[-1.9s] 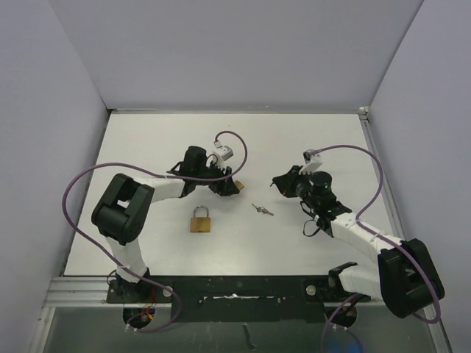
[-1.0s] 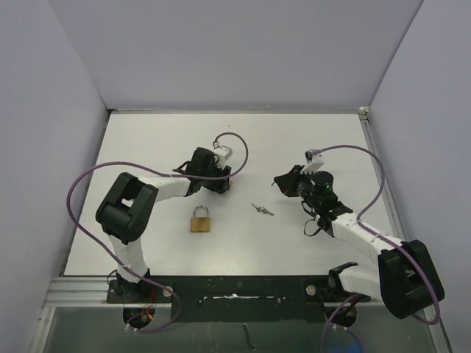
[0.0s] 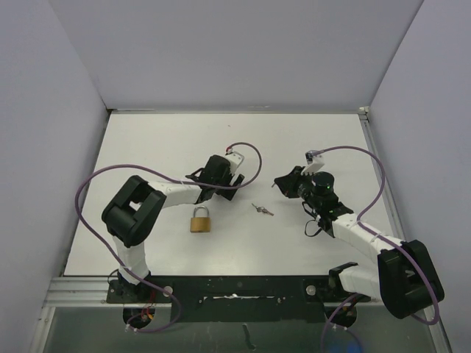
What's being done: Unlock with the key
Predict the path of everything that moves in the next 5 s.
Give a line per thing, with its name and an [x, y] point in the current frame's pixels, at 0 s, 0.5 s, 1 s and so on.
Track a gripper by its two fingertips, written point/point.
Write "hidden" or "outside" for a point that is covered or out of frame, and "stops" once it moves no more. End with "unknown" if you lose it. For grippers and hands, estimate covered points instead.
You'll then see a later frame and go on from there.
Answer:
robot's left gripper: [214, 178]/[232, 190] [216, 179]/[231, 190] [217, 181]/[227, 187] [215, 179]/[228, 189] [214, 187]/[221, 193] [216, 189]/[222, 194] [222, 190]/[226, 193] [222, 189]/[226, 192] [223, 190]/[224, 190] [225, 191]/[226, 191] [231, 188]/[232, 188]

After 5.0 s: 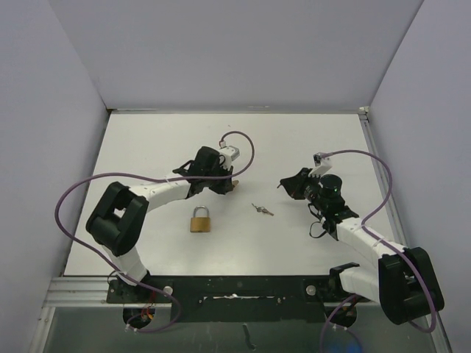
small brass padlock: [233, 185] [231, 182] [226, 180] [222, 178] [219, 177] [215, 176] [211, 177] [209, 178] [210, 179] [211, 179] [214, 180]
robot's left gripper: [231, 188]/[232, 188] [229, 183]/[230, 184] [223, 180]/[224, 180] [218, 178]/[219, 178] [215, 178]/[216, 178] [211, 180]/[212, 180] [207, 181]/[209, 181] [202, 182]/[209, 181] [198, 178]/[209, 176] [205, 175]/[218, 175] [211, 175]/[226, 179]

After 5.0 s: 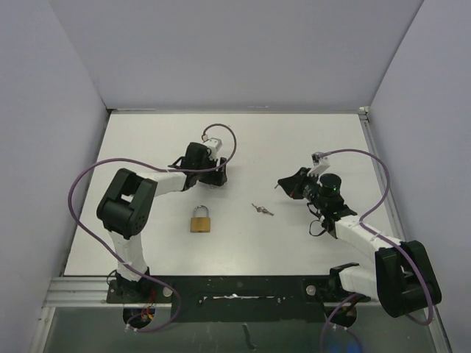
small brass padlock: [214, 180] hidden hidden hidden [244, 188] [249, 188] [252, 188] stops
small silver key: [277, 186] [277, 186] [277, 186] [276, 187] [269, 181] [267, 180] [265, 180] [264, 181] stops
robot's left gripper: [211, 175]/[226, 179] [211, 176]/[225, 183] [212, 177]/[221, 181] [218, 182]/[227, 188] [242, 185]/[248, 193] [250, 185]/[255, 195] stops
robot's right gripper: [279, 181]/[281, 181] [279, 181]/[281, 181] [279, 181]/[281, 181] [279, 182]/[280, 182] [271, 176]/[272, 176] [267, 176]/[269, 176] [268, 173]/[270, 174] [268, 176]/[269, 176] [267, 177]/[268, 177] stops

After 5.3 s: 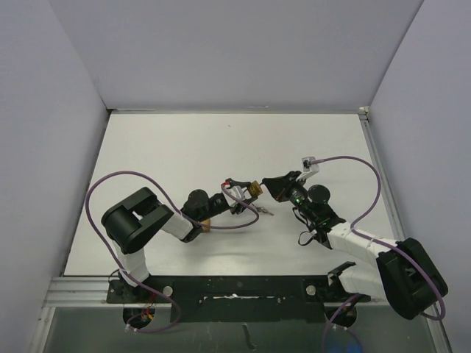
robot's right gripper: [264, 179]/[265, 179] [264, 179]/[265, 179] [263, 181]/[264, 181] [263, 181]/[264, 181] [261, 179]/[263, 179] [258, 181]/[260, 180] [263, 179]/[270, 178] [269, 172]/[288, 168] [263, 184]/[286, 173] [266, 186]/[289, 175] [271, 184]/[296, 177]

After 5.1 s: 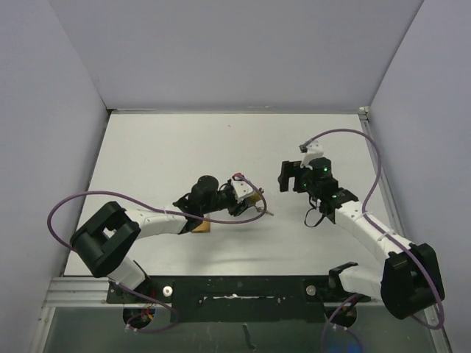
small brass padlock: [254, 199] [257, 194] [259, 191] [259, 191] [260, 190] [260, 190] [258, 188] hidden hidden hidden [247, 169]
small silver key: [261, 191] [264, 187] [265, 184] [266, 184] [266, 183] [266, 182] hidden hidden hidden hidden hidden
robot's left gripper: [250, 191]/[255, 202] [251, 187]/[257, 197] [255, 186]/[261, 196] [257, 185]/[263, 195] [257, 185]/[263, 194] [256, 185]/[263, 194] [254, 182]/[261, 191] [254, 184]/[261, 192] [251, 180]/[260, 188] [237, 166]/[247, 171] [242, 164]/[253, 166]
robot's right gripper: [279, 179]/[304, 176] [274, 173]/[284, 174] [267, 174]/[272, 176] [265, 177]/[268, 178] [264, 179]/[265, 180] [264, 180]/[265, 180] [261, 176]/[262, 177] [262, 179]/[263, 180] [274, 158]/[284, 167] [281, 168]/[295, 176] [259, 176]/[275, 178]

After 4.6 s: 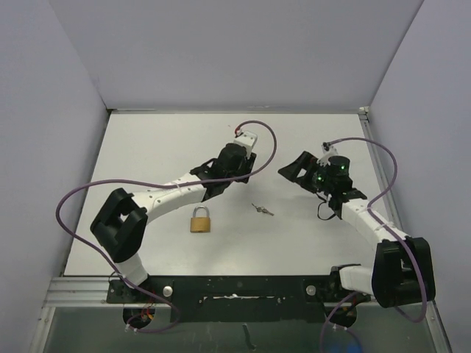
small brass padlock: hidden [247, 169] [249, 169] [251, 168] [245, 163] [216, 156] [198, 159] [224, 153] [230, 163] stops
robot's left gripper: [237, 164]/[248, 169] [242, 165]/[253, 167] [244, 165]/[255, 166] [246, 166]/[257, 167] [247, 161]/[258, 162] [210, 153]/[221, 152] [193, 157]/[203, 158] [220, 151]/[230, 153] [229, 162]/[239, 163] [226, 159]/[249, 161] [210, 152]/[235, 154]
robot's right gripper: [279, 171]/[294, 179] [258, 177]/[274, 179] [253, 176]/[265, 177] [252, 177]/[263, 179] [251, 177]/[262, 180] [264, 170]/[277, 171] [269, 171]/[286, 169] [270, 173]/[287, 172] [271, 173]/[288, 172] [273, 176]/[291, 175] [255, 194]/[276, 188]

